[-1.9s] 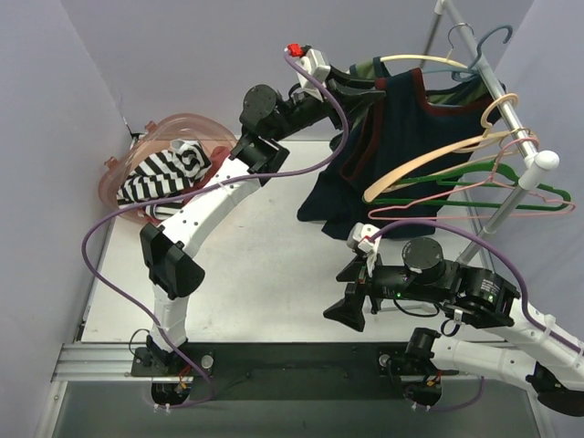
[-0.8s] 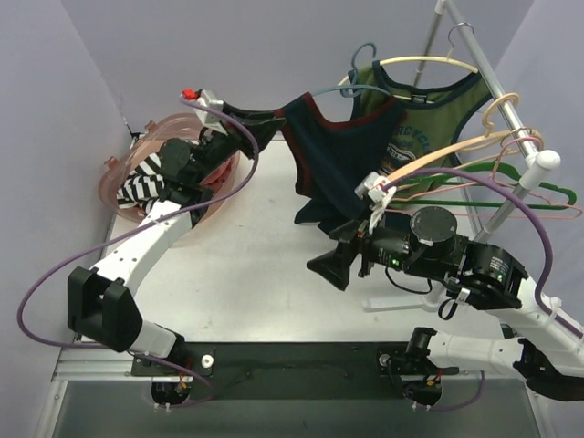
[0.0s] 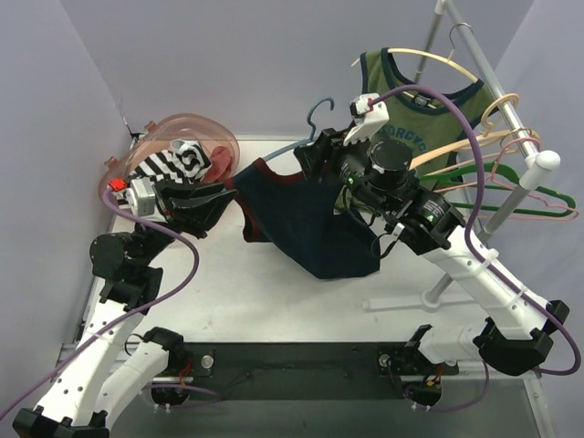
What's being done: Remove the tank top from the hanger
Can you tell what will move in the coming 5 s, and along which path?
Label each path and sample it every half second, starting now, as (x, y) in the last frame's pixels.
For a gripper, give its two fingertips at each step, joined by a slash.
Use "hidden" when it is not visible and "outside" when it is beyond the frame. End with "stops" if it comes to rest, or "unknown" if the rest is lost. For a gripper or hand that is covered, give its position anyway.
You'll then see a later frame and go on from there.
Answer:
navy tank top with maroon trim: (308, 219) (307, 223) (305, 226) (303, 228) (301, 230) (303, 221) (303, 220) (303, 222) (293, 224) (284, 224) (288, 225)
blue plastic hanger: (301, 158) (300, 167) (299, 173) (297, 174) (297, 174) (304, 166) (306, 165) (310, 168) stops
left gripper: (233, 187)/(236, 193) (233, 192)/(236, 198) (232, 196)/(236, 202) (231, 198)/(235, 204) (229, 200)/(233, 206) (235, 204)/(245, 222) (246, 204)/(259, 225) (252, 206)/(262, 222) (235, 215)/(237, 220) (216, 215)/(219, 220) (211, 204)/(224, 219)
right gripper: (319, 133)/(294, 151) (319, 134)/(297, 147) (316, 137)/(299, 146) (306, 142)/(295, 148) (304, 144)/(298, 149) (316, 134)/(310, 138) (318, 133)/(312, 137) (323, 136)/(318, 140) stops

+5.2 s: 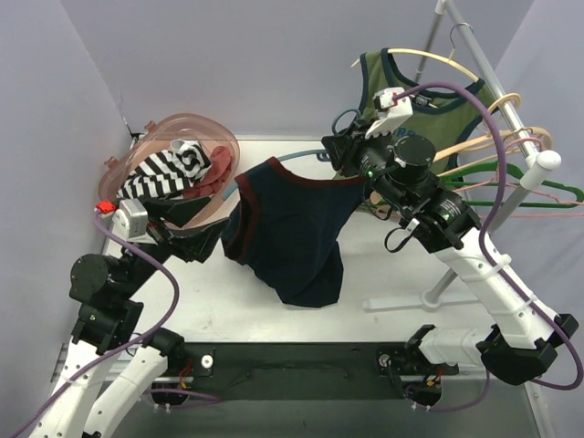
navy tank top with maroon trim: (292, 226) (287, 231) (285, 225) (285, 223) (284, 222) (281, 225) (276, 226) (276, 240) (273, 254) (276, 261) (284, 264)
blue plastic hanger: (312, 166) (301, 167) (299, 160) (299, 159) (300, 158) (309, 168) (312, 164) (314, 155) (310, 155) (310, 181) (328, 198)
left gripper: (210, 198)/(229, 220) (222, 205)/(237, 222) (218, 193)/(234, 204) (235, 185)/(248, 192) (245, 186)/(248, 189) (227, 194)/(229, 198) (209, 191)/(211, 196) (199, 205)/(200, 211) (201, 217)/(202, 223) (238, 235)/(236, 245) (275, 247)/(269, 258)
right gripper: (327, 136)/(321, 140) (314, 141)/(309, 144) (315, 135)/(310, 138) (317, 133)/(312, 136) (317, 134)/(311, 136) (326, 143)/(320, 146) (329, 140)/(324, 143) (336, 130)/(331, 133) (328, 123)/(323, 127) (325, 144)/(321, 148) (344, 158)/(340, 163)

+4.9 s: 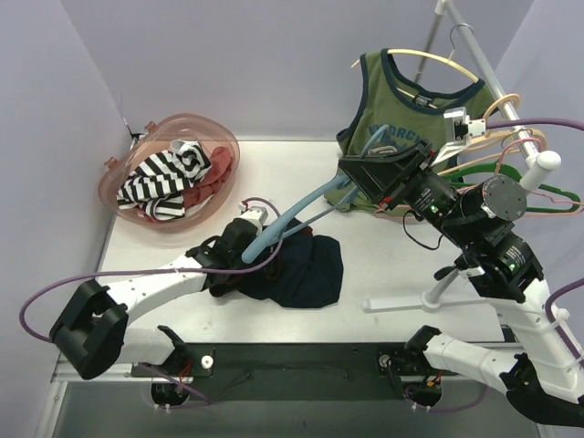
navy tank top with maroon trim: (283, 265) (290, 261) (284, 249) (244, 184) (182, 117) (182, 181) stops
blue plastic hanger: (327, 197) (336, 203) (340, 207) (338, 218) (336, 224) (326, 228) (318, 226) (307, 212) (304, 190) (305, 179) (317, 172)
left gripper: (272, 248)/(266, 259) (299, 237)/(295, 247) (289, 226)/(286, 235) (236, 177)/(235, 184) (170, 119)/(169, 126) (170, 169)/(170, 179) (170, 129)/(192, 157) (182, 127)/(210, 154) (217, 164)/(232, 182) (235, 183)/(241, 194) (247, 178)/(248, 184)
right gripper: (343, 158)/(339, 162) (354, 163)/(349, 168) (359, 167)/(354, 171) (354, 178)/(350, 183) (350, 186)/(345, 190) (335, 189)/(331, 194) (327, 189)/(323, 193) (316, 179)/(310, 183) (312, 159)/(307, 163) (312, 146)/(306, 152) (320, 163)/(305, 180)

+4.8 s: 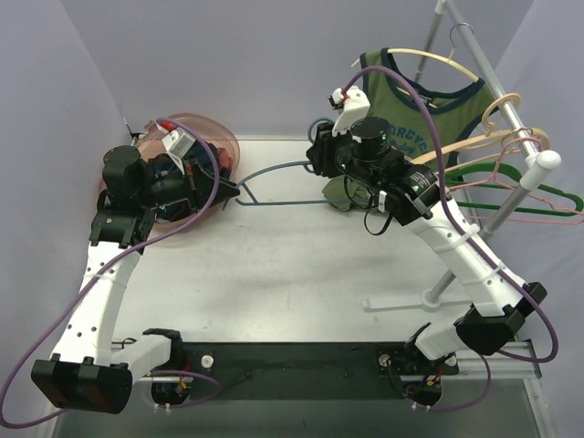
blue plastic hanger: (307, 179) (330, 164) (381, 128) (433, 113) (454, 119) (468, 119) (473, 119) (471, 118) (473, 117) stops
left gripper: (238, 187)/(240, 193) (258, 167)/(259, 174) (308, 134)/(309, 141) (357, 116)/(357, 123) (379, 123)/(379, 132) (309, 141)/(324, 156) (256, 180)/(278, 194) (241, 227)/(259, 236) (245, 234)/(263, 241) stops
right gripper: (315, 144)/(307, 152) (327, 186)/(302, 216) (323, 247)/(314, 288) (315, 261)/(308, 304) (318, 260)/(310, 304) (339, 194)/(314, 211) (365, 111)/(323, 114) (401, 37)/(347, 40) (443, 24)/(389, 20) (447, 25)/(399, 21) (450, 26)/(408, 22)

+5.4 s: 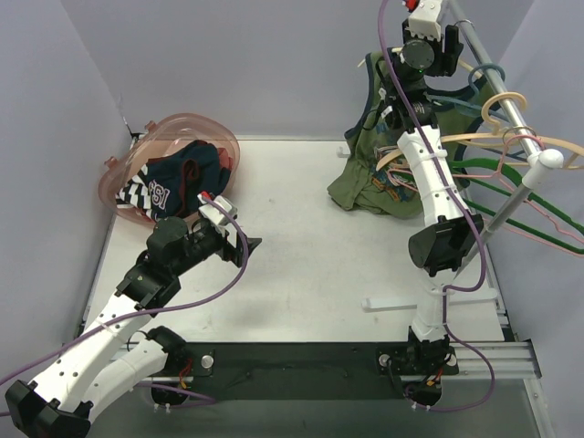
green printed tank top: (409, 139) (408, 138) (407, 137) (398, 129) (388, 121) (352, 145) (315, 170) (300, 188) (299, 191) (295, 194) (287, 198)
cream hanger with metal hook: (442, 73) (440, 71) (438, 68) (431, 60) (425, 51) (384, 80) (341, 111) (325, 138) (327, 146) (324, 151) (327, 152)
left gripper: (245, 234)/(262, 240) (244, 233)/(261, 239) (244, 232)/(260, 238) (243, 231)/(260, 238) (243, 231)/(259, 237) (236, 213)/(254, 225) (228, 195)/(249, 212) (228, 187)/(254, 216) (235, 186)/(259, 211) (240, 191)/(253, 206) (227, 205)/(230, 210)
right gripper: (454, 26)/(415, 23) (452, 24)/(426, 22) (451, 22)/(436, 22) (445, 22)/(434, 22) (440, 22)/(431, 22) (400, 46)/(391, 47) (358, 70)/(350, 73) (338, 97)/(332, 100) (342, 106)/(336, 108) (337, 111)/(331, 114) (343, 113)/(336, 116)

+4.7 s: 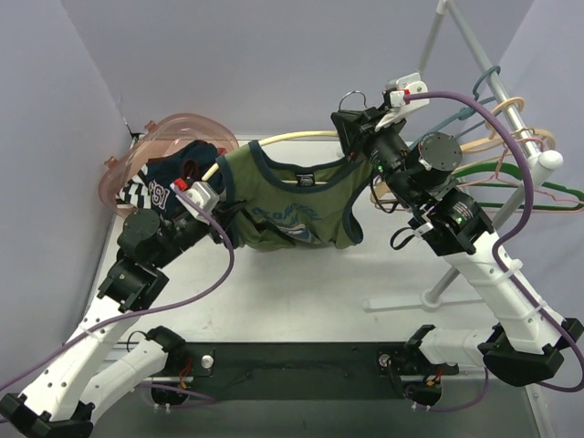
green printed tank top: (294, 195) (281, 201) (276, 201) (272, 199) (272, 198) (272, 196) (291, 194) (293, 195) (293, 200) (292, 203) (284, 207)
cream hanger with metal hook: (324, 151) (330, 153) (333, 152) (333, 150) (336, 150) (339, 148) (339, 143) (329, 147) (325, 154) (322, 156) (325, 144)
left gripper: (242, 200)/(245, 204) (212, 210)/(215, 215) (202, 207)/(204, 213) (195, 199)/(197, 204) (196, 197)/(198, 202) (198, 193)/(200, 198) (205, 200)/(223, 212) (203, 184)/(228, 196) (216, 157)/(231, 169) (226, 153)/(233, 160) (203, 155)/(207, 160)
right gripper: (338, 111)/(331, 115) (348, 114)/(341, 117) (352, 112)/(345, 115) (356, 113)/(349, 115) (364, 116)/(357, 118) (370, 114)/(363, 116) (373, 110)/(366, 112) (358, 114)/(352, 118) (351, 122)/(345, 125) (348, 123)/(341, 126) (358, 118)/(351, 121)

